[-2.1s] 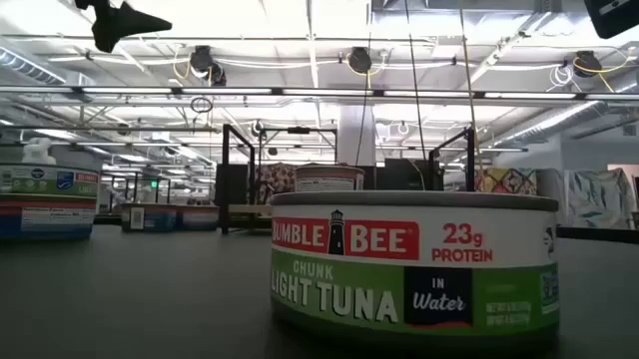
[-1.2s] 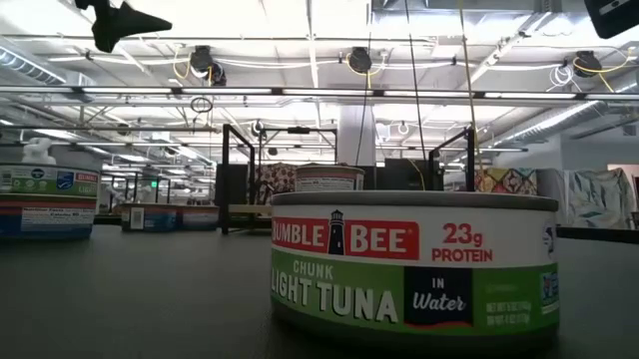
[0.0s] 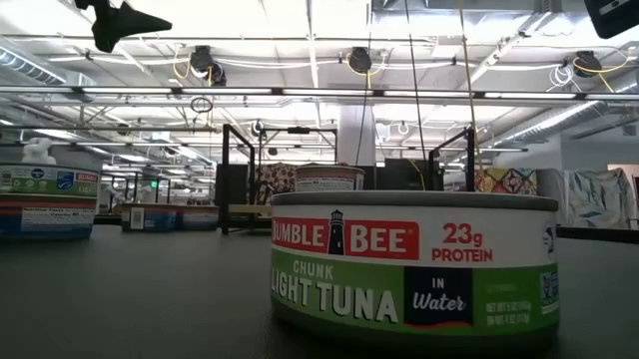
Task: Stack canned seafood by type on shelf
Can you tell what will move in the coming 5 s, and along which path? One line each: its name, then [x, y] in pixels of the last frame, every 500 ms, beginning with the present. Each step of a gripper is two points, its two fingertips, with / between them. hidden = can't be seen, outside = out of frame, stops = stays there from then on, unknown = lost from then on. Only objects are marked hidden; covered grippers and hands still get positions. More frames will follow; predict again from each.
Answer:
left gripper: [171, 28]/[171, 24] [171, 28]/[171, 24] [171, 28]/[171, 24] [175, 24]/[175, 20] [234, 24]/[235, 19] [287, 18]/[289, 12] [255, 99]/[262, 75] [204, 119]/[210, 103] [153, 139]/[158, 132] [117, 155]/[113, 150] [102, 166]/[83, 156]
right gripper: outside outside outside outside outside outside [400, 6]/[402, 1] [397, 40]/[397, 34] [394, 73]/[392, 68] [396, 97]/[391, 91] [402, 105]/[397, 99]

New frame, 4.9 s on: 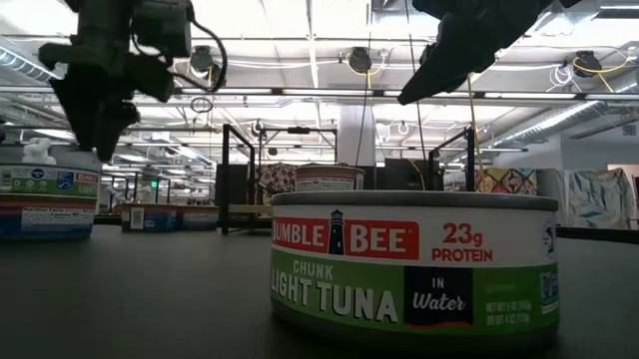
green and white tuna can: [43, 182] [43, 182] [43, 182] [42, 181] [53, 178] [82, 173] [96, 178] [93, 179] stops
blue and red salmon can: [40, 218] [40, 218] [40, 218] [39, 218] [48, 218] [73, 218] [87, 218] stops
left gripper: [105, 163]/[86, 152] [92, 178]/[72, 172] [90, 181]/[73, 175] [85, 179]/[73, 175] [87, 171]/[82, 168] [104, 159]/[106, 156] [115, 166]/[119, 163] [117, 172]/[122, 169] [134, 173]/[139, 170] [135, 176]/[143, 172] [126, 180]/[141, 176]
right gripper: [402, 105]/[397, 99] [402, 105]/[397, 99] [404, 106]/[399, 100] [405, 107]/[400, 101] [405, 108]/[401, 102] [405, 108]/[401, 102] [405, 108]/[401, 102] [405, 108]/[401, 102] [405, 108]/[401, 102] [408, 111]/[404, 105] [411, 114]/[407, 108]

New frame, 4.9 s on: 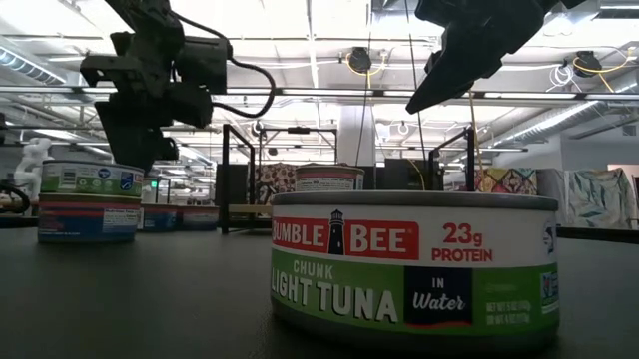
green and white tuna can: [92, 179] [83, 177] [116, 160] [166, 131] [239, 106] [326, 103] [332, 98] [313, 100] [266, 100] [216, 112] [207, 143]
blue and red salmon can: [89, 218] [81, 218] [104, 219] [115, 219] stops
left gripper: [128, 181]/[144, 177] [120, 177]/[130, 174] [140, 157]/[150, 155] [172, 125]/[183, 123] [227, 101]/[236, 97] [299, 104]/[302, 97] [308, 100]/[310, 93] [292, 98]/[294, 93] [248, 93]/[251, 89] [200, 102]/[204, 99] [190, 134]/[194, 131]
right gripper: [410, 114]/[406, 108] [411, 114]/[407, 109] [411, 114]/[407, 109] [411, 114]/[407, 109] [411, 114]/[407, 109] [411, 114]/[407, 109] [413, 116]/[409, 111] [420, 123]/[415, 118] [430, 121]/[425, 116] [438, 115]/[433, 110] [441, 113]/[436, 107]

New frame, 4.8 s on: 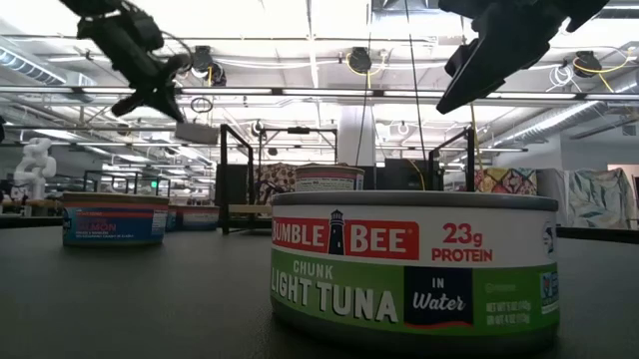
green and white tuna can: [197, 133] [223, 159] [248, 185] [267, 195] [274, 197] stops
black-framed wooden shelf: [347, 182] [347, 182] [347, 182] [359, 182] stops
left gripper: [181, 124]/[185, 121] [205, 150]/[209, 147] [229, 176]/[233, 173] [247, 187]/[251, 184] [255, 187]/[251, 185] [231, 164]/[232, 160] [201, 138]/[208, 131] [194, 134]/[201, 128] [197, 142]/[203, 136] [200, 149]/[205, 143] [200, 148]/[205, 142]
right gripper: [441, 114]/[436, 108] [440, 111]/[435, 105] [439, 109]/[433, 103] [439, 110]/[434, 104] [439, 110]/[434, 104] [438, 108]/[433, 102] [420, 86]/[415, 80] [379, 96]/[375, 90] [331, 134]/[327, 130] [293, 166]/[289, 163] [295, 175]/[291, 173]

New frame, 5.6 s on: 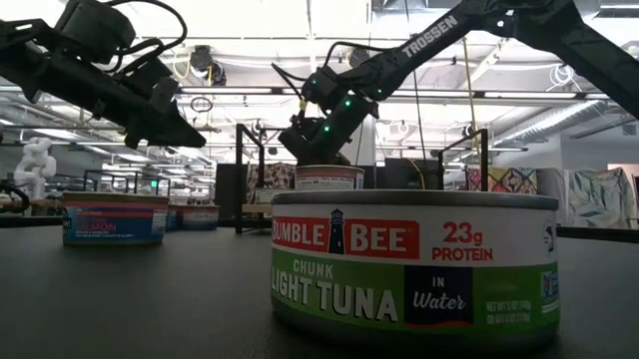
left gripper: [201, 148]/[206, 142] [202, 146]/[207, 140] [203, 145]/[208, 139] [210, 131]/[213, 123] [224, 106]/[224, 96] [263, 117]/[265, 107] [307, 149]/[315, 139] [305, 166]/[318, 150] [306, 190]/[317, 170] [310, 181]/[316, 169] [314, 172]/[319, 164]
right gripper: [297, 186]/[293, 183] [302, 174]/[298, 170] [307, 161]/[303, 157] [331, 129]/[326, 126] [369, 123]/[363, 118] [393, 125]/[388, 119] [405, 118]/[401, 111] [411, 121]/[406, 115] stops

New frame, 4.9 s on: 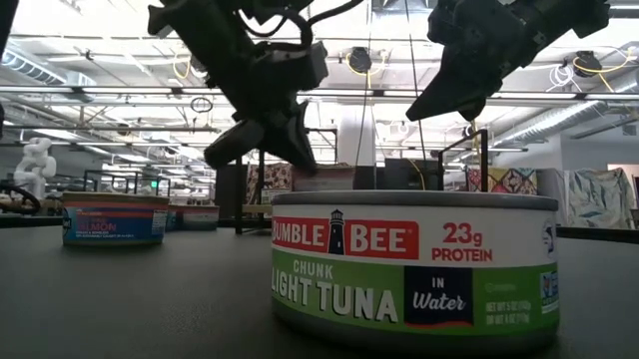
blue and red salmon can: [323, 182] [337, 164] [347, 163] [353, 177] [343, 191] stops
left gripper: [310, 176]/[316, 168] [330, 156]/[334, 149] [342, 156]/[346, 151] [349, 170]/[353, 166] [343, 186]/[345, 182] [344, 187]/[337, 183] [346, 170]/[341, 166] [318, 165]/[318, 162] [293, 178]/[297, 175] [289, 188]/[294, 185] [292, 188]/[296, 185]

